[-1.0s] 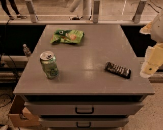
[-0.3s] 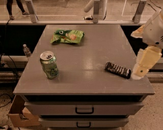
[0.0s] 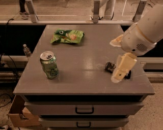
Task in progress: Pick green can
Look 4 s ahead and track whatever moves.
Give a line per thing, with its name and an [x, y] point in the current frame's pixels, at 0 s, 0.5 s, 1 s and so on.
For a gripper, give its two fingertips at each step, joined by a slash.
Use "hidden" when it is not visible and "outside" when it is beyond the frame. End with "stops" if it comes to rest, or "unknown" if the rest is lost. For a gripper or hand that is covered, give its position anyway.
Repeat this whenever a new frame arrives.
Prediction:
green soda can: [49, 65] [49, 65] [49, 65] [49, 65] [49, 65] [49, 65] [49, 65] [49, 66] [47, 68]
robot gripper: [114, 81]/[111, 43] [94, 81]/[90, 47] [91, 80]/[88, 46] [79, 79]/[76, 47] [69, 76]/[66, 46] [62, 77]/[58, 45] [55, 78]/[52, 48] [49, 78]/[47, 53] [44, 74]/[45, 58]

